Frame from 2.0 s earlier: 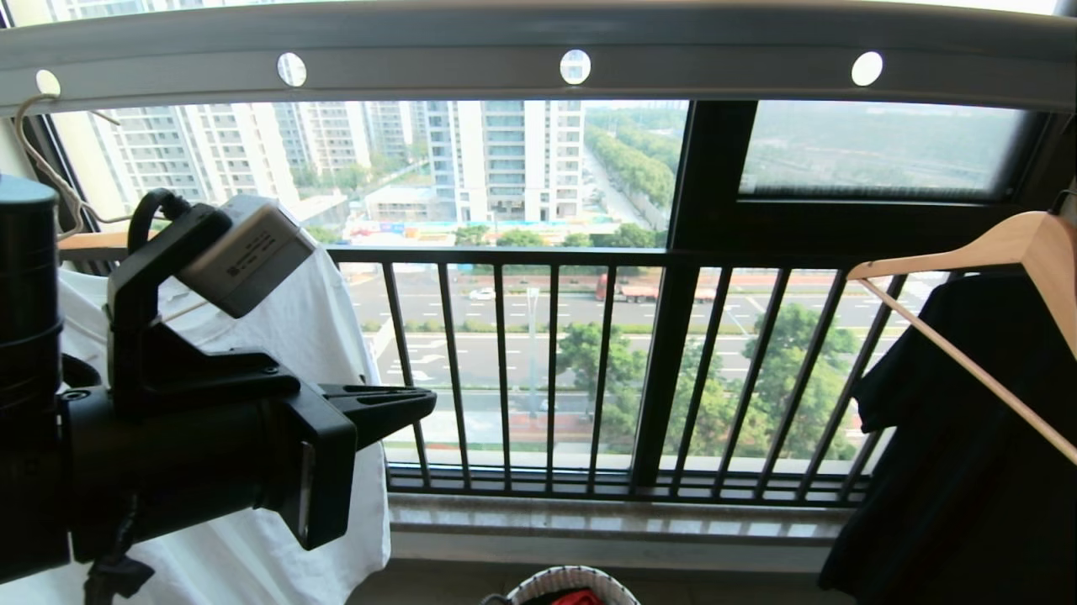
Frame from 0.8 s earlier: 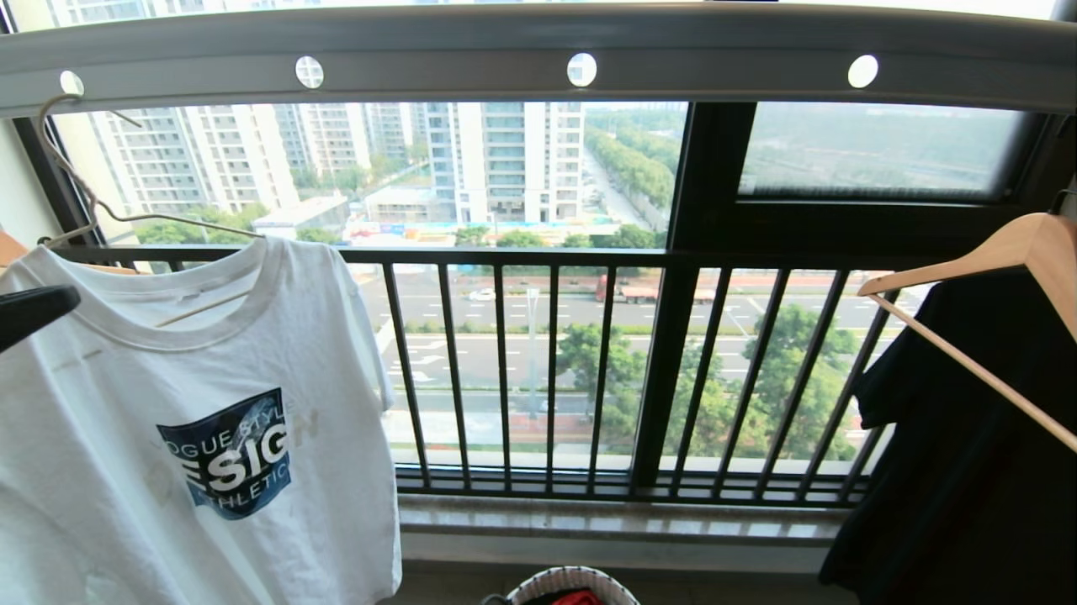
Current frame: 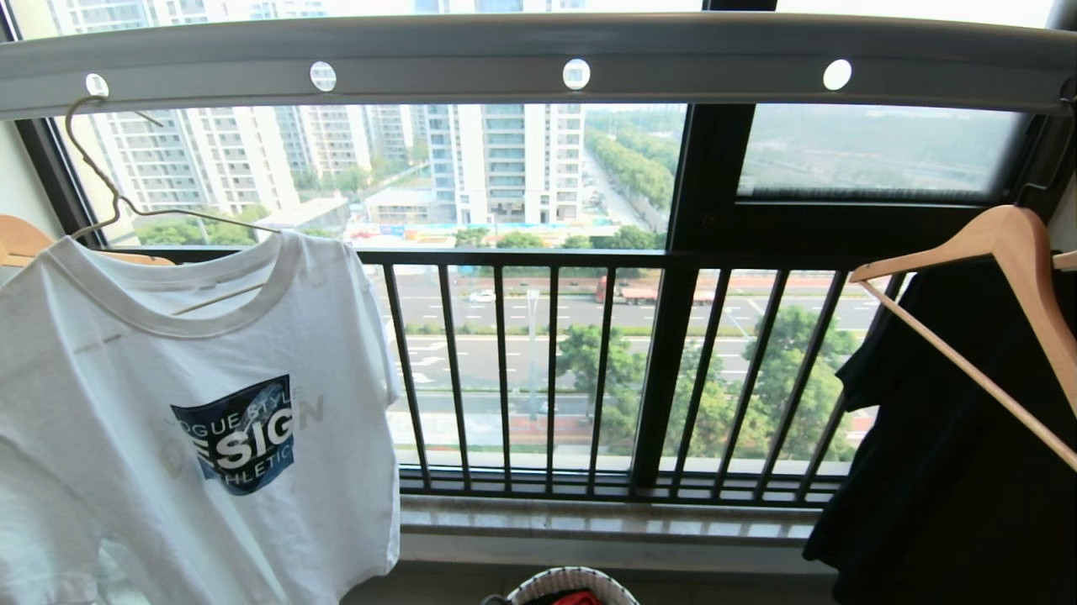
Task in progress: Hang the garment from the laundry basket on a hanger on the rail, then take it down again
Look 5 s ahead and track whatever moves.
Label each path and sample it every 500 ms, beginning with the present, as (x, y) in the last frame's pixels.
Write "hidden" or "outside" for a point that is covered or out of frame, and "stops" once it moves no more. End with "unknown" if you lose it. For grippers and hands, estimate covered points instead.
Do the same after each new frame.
thin wire hanger: (148, 249) (133, 254) (122, 260) (117, 264) (130, 258) (144, 252) (148, 250) (134, 257) (118, 266) (121, 267) (134, 258)

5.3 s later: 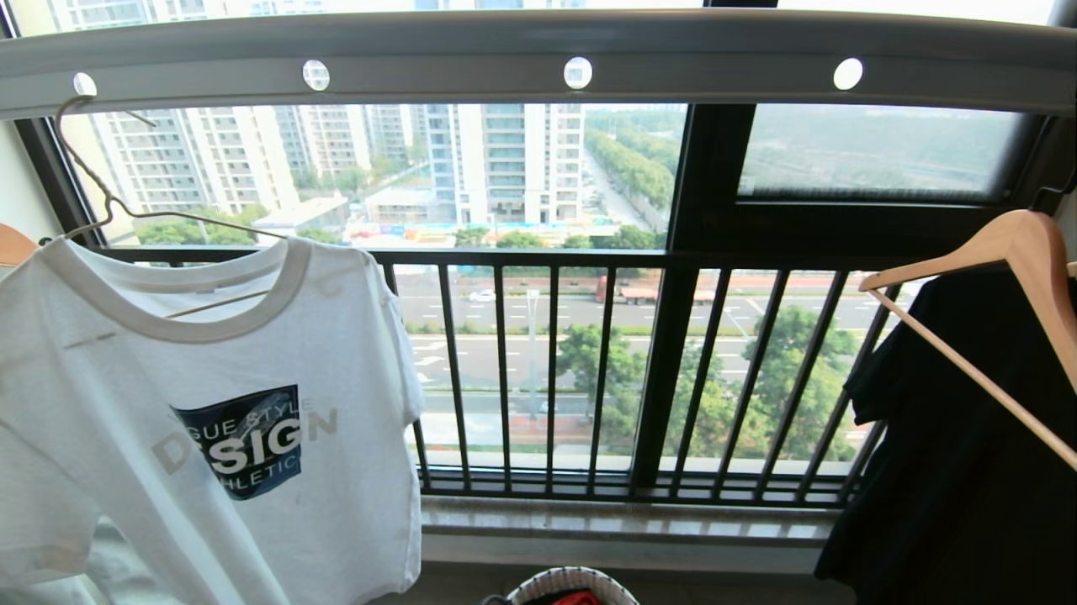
white printed T-shirt: (204, 432) (205, 429) (194, 435) (185, 444) (189, 444) (194, 439) (198, 432) (197, 433) (192, 437) (206, 437) (215, 435)
thin wire hanger: (143, 252) (147, 249) (132, 255) (116, 265) (119, 264) (129, 259) (139, 252) (137, 252) (130, 255) (135, 257) (143, 261)
robot's left gripper: outside outside outside outside outside outside (14, 222) (68, 215) (117, 222) (139, 233) (143, 232)

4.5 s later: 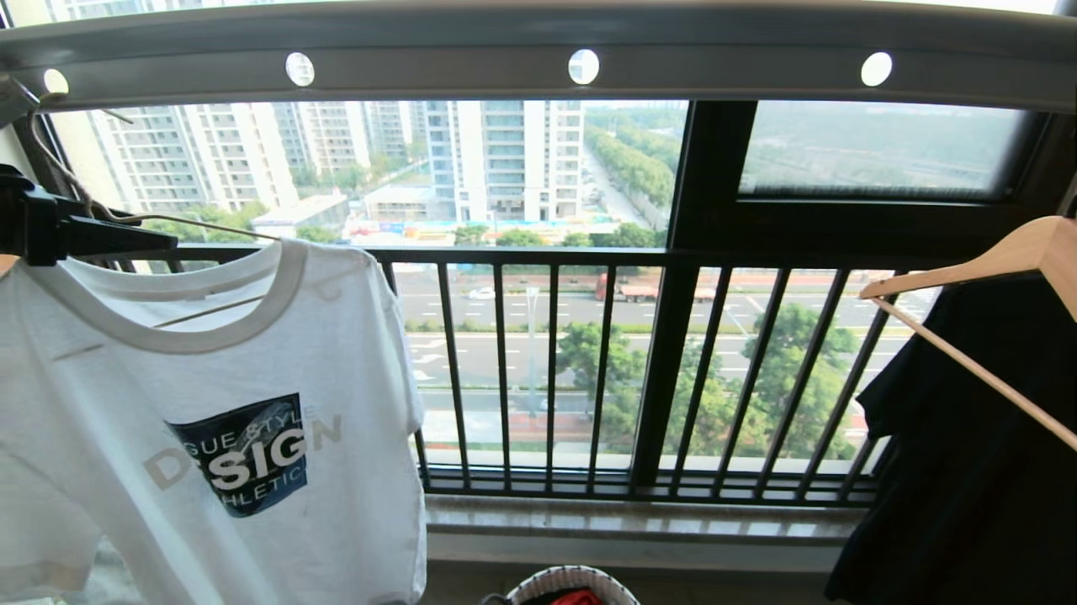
white printed T-shirt: (205, 437) (215, 435) (197, 428) (183, 432) (177, 427) (170, 421) (167, 428) (176, 468) (250, 522) (357, 529) (432, 515)
thin wire hanger: (135, 257) (143, 260) (128, 252) (105, 252) (90, 237) (82, 224) (81, 230) (103, 285) (222, 382) (339, 407) (421, 400)
robot's left gripper: (138, 232) (143, 232) (130, 227) (105, 238) (80, 223) (60, 210) (34, 191) (72, 246) (216, 352) (359, 383) (439, 370)

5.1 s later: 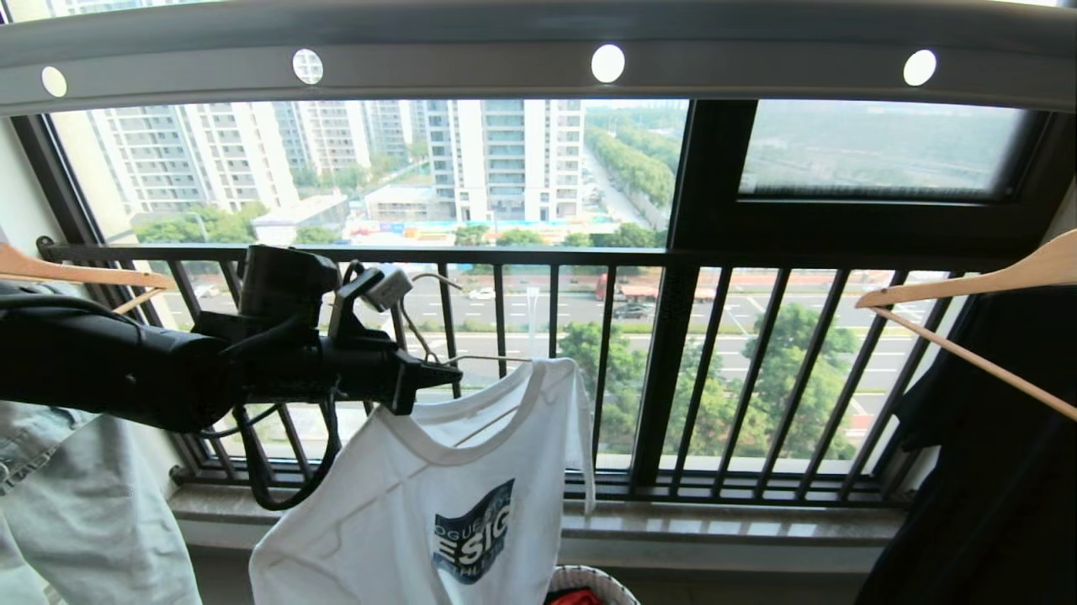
white printed T-shirt: (441, 513) (474, 525) (486, 534) (486, 513) (486, 516) (499, 520) (508, 523) (508, 523) (509, 520) (512, 510) (526, 504)
thin wire hanger: (431, 398) (467, 416) (481, 422) (482, 397) (488, 403) (498, 406) (508, 408) (508, 408) (508, 406) stops
robot's left gripper: (445, 370) (486, 391) (495, 394) (493, 372) (502, 381) (511, 381) (520, 387) (521, 386) (522, 385) (520, 374) (516, 375)
robot's right gripper: outside outside outside (761, 304) (655, 378) (631, 403) (629, 390) (630, 389) (630, 379) (640, 381) (650, 360)

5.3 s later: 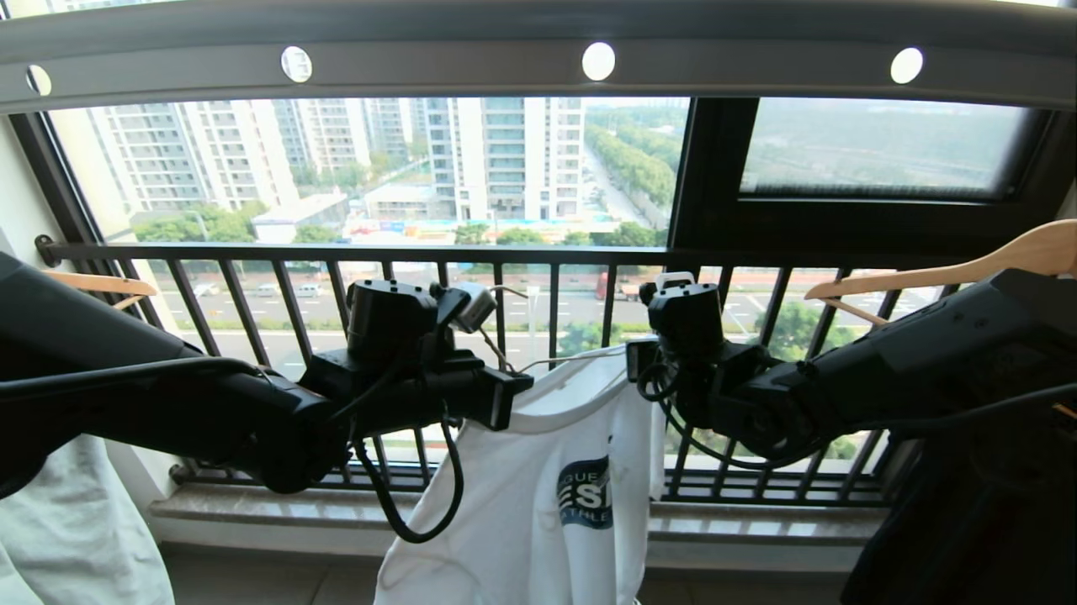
white printed T-shirt: (535, 501) (535, 499) (528, 510) (521, 521) (530, 523) (540, 520) (548, 512) (558, 498) (551, 497) (529, 505) (524, 521)
thin wire hanger: (513, 400) (513, 400) (515, 388) (516, 376) (526, 357) (532, 347) (540, 341) (544, 335) (538, 327) (525, 311) (513, 296)
robot's left gripper: (516, 377) (515, 380) (515, 370) (516, 350) (523, 337) (529, 336) (530, 331) (535, 327) (527, 310) (525, 299) (503, 276)
robot's right gripper: (664, 347) (674, 352) (674, 361) (641, 394) (612, 399) (616, 391) (610, 378) (639, 338) (642, 343) (572, 430) (577, 471)

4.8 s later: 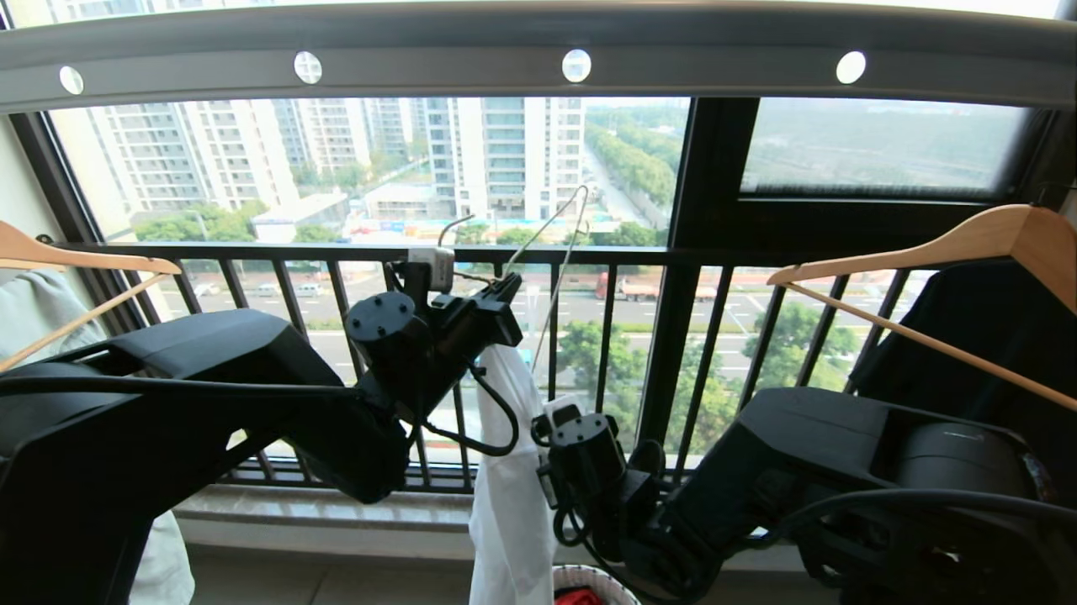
white printed T-shirt: (515, 509) (537, 539) (558, 568) (568, 572) (572, 561) (576, 557) (576, 554) (565, 566) (551, 588) stops
thin wire hanger: (515, 299) (509, 291) (504, 282) (502, 293) (503, 320) (503, 326) (503, 326) (501, 326) (495, 332) (476, 365) (412, 413)
robot's left gripper: (508, 283) (500, 274) (487, 260) (489, 269) (494, 297) (494, 299) (494, 295) (488, 295) (487, 292) (495, 329) (441, 357)
robot's right gripper: (572, 454) (590, 504) (593, 516) (581, 466) (593, 441) (598, 443) (601, 451) (604, 452) (626, 440) (655, 447) (647, 424)

